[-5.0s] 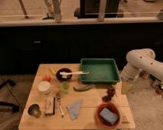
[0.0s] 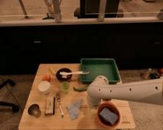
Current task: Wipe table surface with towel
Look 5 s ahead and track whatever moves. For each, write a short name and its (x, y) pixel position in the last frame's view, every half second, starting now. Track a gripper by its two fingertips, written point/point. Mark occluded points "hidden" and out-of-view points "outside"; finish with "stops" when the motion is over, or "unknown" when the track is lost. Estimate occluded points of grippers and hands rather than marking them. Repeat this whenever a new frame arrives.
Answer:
blue-grey towel: (75, 109) (75, 109) (75, 109) (75, 109) (75, 109) (75, 109) (75, 109) (74, 110) (73, 111) (74, 113) (75, 116)
robot's right gripper: (92, 118)/(87, 100) (89, 117)/(84, 100) (87, 116)/(82, 100) (85, 114)/(82, 102) (84, 110)/(82, 105) (83, 112)/(80, 103) (82, 117)/(76, 100) (79, 117)/(73, 100) (77, 117)/(71, 101) (76, 112)/(74, 106) (75, 110)/(75, 109)

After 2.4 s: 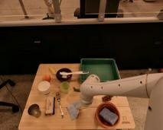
blue-grey towel: (75, 109) (75, 109) (74, 110) (73, 110) (74, 112) (75, 115) (76, 115) (78, 114) (80, 112) (80, 109) (76, 112)
robot's right gripper: (83, 112)/(81, 104) (82, 117)/(77, 100) (80, 117)/(74, 100) (78, 118)/(71, 101) (76, 113)/(73, 105) (75, 110)/(75, 109) (76, 109)/(75, 108) (77, 107)/(76, 106) (80, 106)/(79, 105) (81, 102)/(81, 101) (75, 104)/(75, 103)

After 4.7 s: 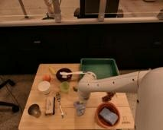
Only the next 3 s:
blue-grey towel: (80, 108) (73, 115) (78, 117) (81, 112) (77, 111) (74, 115) (78, 117)
robot's right gripper: (80, 102)/(79, 101) (73, 108)/(72, 107) (77, 110)/(77, 109) (82, 105)/(81, 104) (77, 103)/(77, 102) (72, 109)/(71, 108) (78, 111)/(77, 110)

